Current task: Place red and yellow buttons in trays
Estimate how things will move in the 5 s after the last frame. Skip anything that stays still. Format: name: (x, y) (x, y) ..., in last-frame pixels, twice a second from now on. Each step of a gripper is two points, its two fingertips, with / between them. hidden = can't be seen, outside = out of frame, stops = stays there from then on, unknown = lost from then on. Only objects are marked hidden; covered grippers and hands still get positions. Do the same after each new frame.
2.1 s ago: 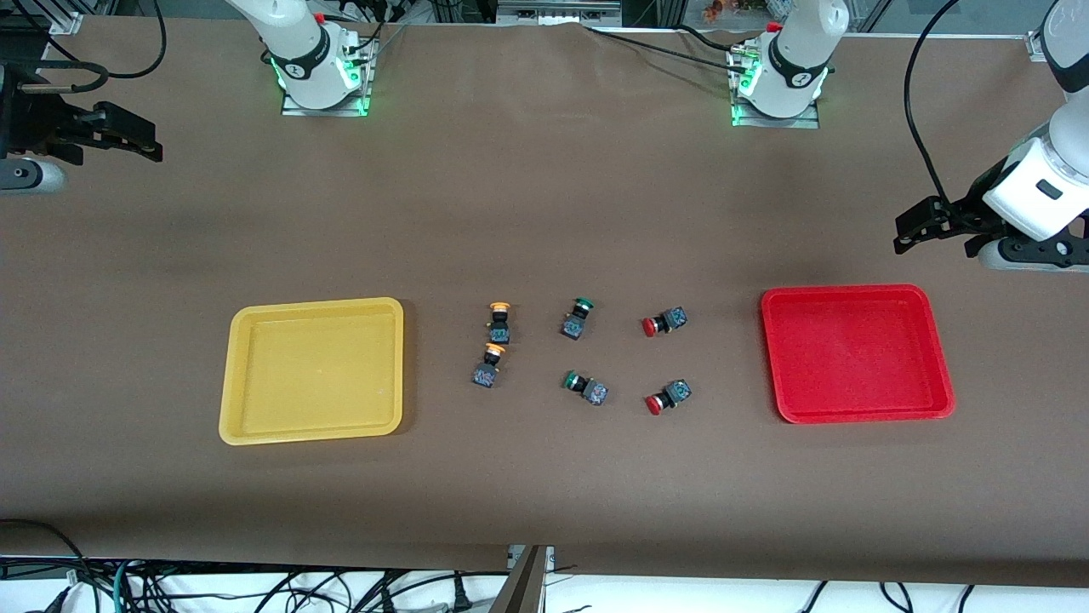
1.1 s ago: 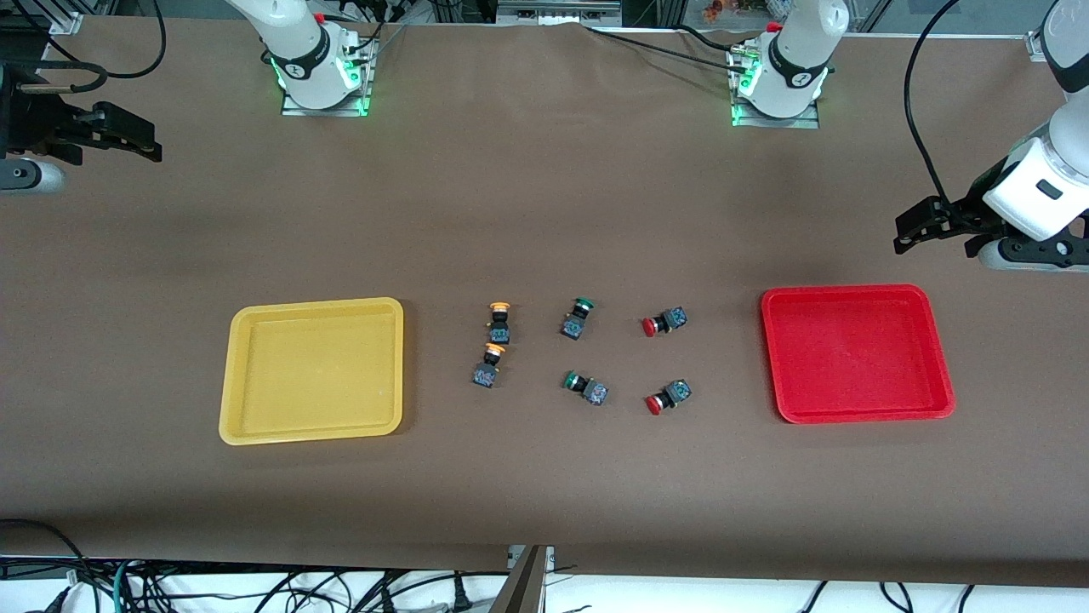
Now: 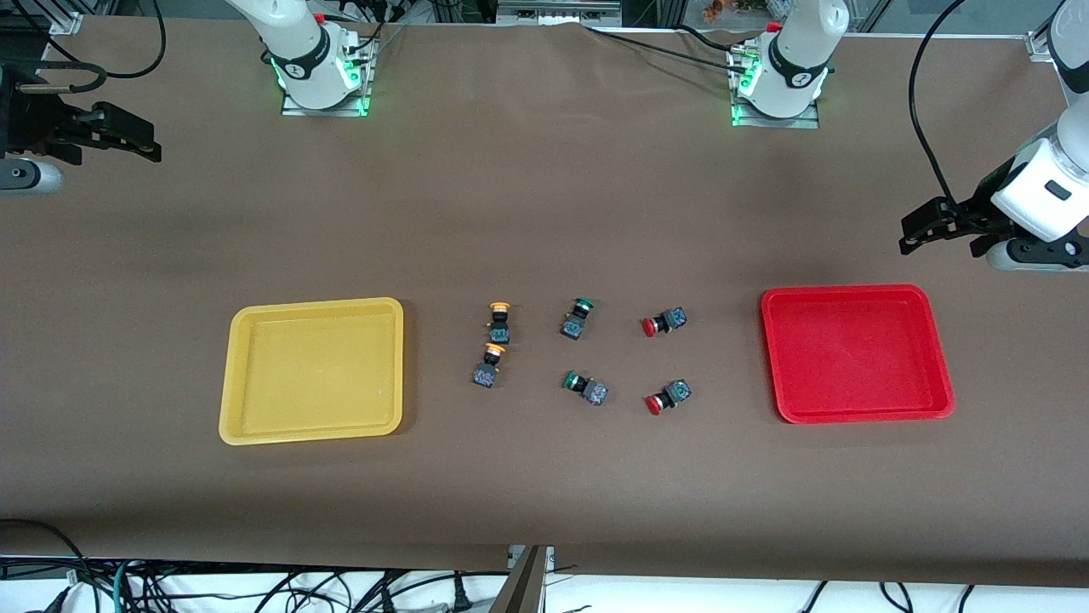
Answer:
robot's left gripper: (903, 248)/(968, 250) (903, 248)/(968, 250) (903, 248)/(968, 249) (903, 248)/(968, 249) (903, 248)/(968, 249) (903, 248)/(968, 249) (903, 247)/(968, 249) (903, 247)/(968, 249) (863, 237)/(922, 242) (743, 275)/(793, 288) (690, 293)/(725, 325)
robot's right gripper: (84, 158)/(157, 156) (92, 175)/(164, 173) (130, 227)/(195, 224) (221, 282)/(282, 276) (330, 308)/(385, 313) (421, 314)/(471, 322) (468, 332)/(514, 335) (480, 336)/(525, 336) (479, 339)/(523, 335) (490, 340)/(510, 338) (467, 341)/(487, 339)

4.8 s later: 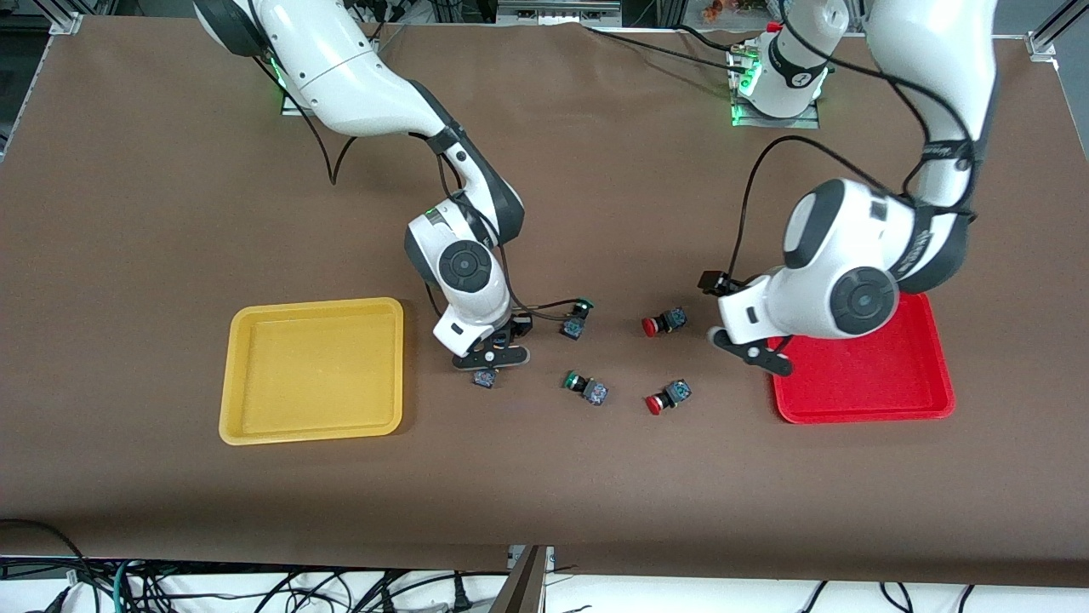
yellow push button: hidden (420, 324) (319, 340) (274, 351) hidden (276, 354) (276, 354) (276, 354) (276, 354) hidden hidden
yellow push button: (487, 366) (487, 366) (487, 366) (487, 366) (487, 366) (487, 366) (487, 366) (487, 366) (473, 367) (408, 366) (359, 364)
red push button: (669, 397) (669, 397) (669, 397) (669, 397) (669, 397) (669, 397) (669, 397) (665, 397) (664, 397) (675, 399) (770, 366)
robot's left gripper: (707, 287)/(752, 310) (670, 303)/(698, 338) (655, 302)/(677, 332) (690, 309)/(703, 325) (810, 321)/(827, 337) (799, 318)/(833, 352) (704, 344)/(735, 382) (660, 362)/(685, 400) (662, 370)/(681, 401) (670, 386)/(681, 404) (768, 347)/(781, 365)
robot's right gripper: (487, 342)/(507, 340) (424, 343)/(445, 340) (304, 358)/(324, 358) (259, 360)/(278, 361) (256, 370)/(293, 372) (358, 357)/(404, 363) (454, 347)/(498, 358) (463, 369)/(504, 379) (475, 378)/(493, 382) (391, 373)/(412, 373) (340, 369)/(362, 365)

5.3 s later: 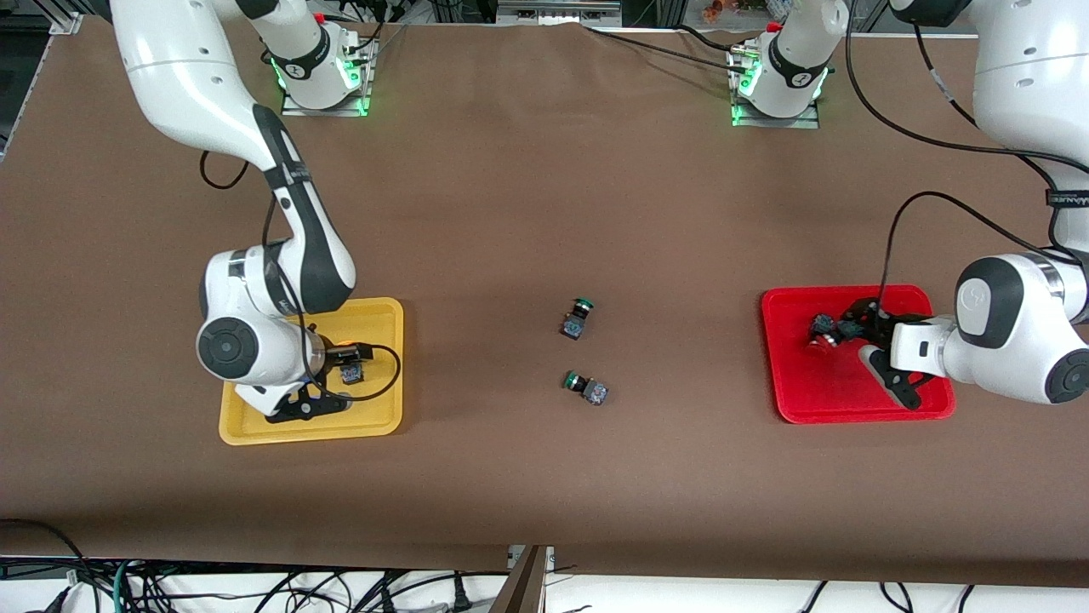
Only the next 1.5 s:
robot's left gripper: (844, 315)/(856, 330) (839, 322)/(866, 362) (864, 270)/(920, 302) (903, 256)/(975, 260)
robot's right gripper: (316, 365)/(359, 358) (244, 327)/(299, 315) (165, 259)/(228, 248) (97, 183)/(172, 170)

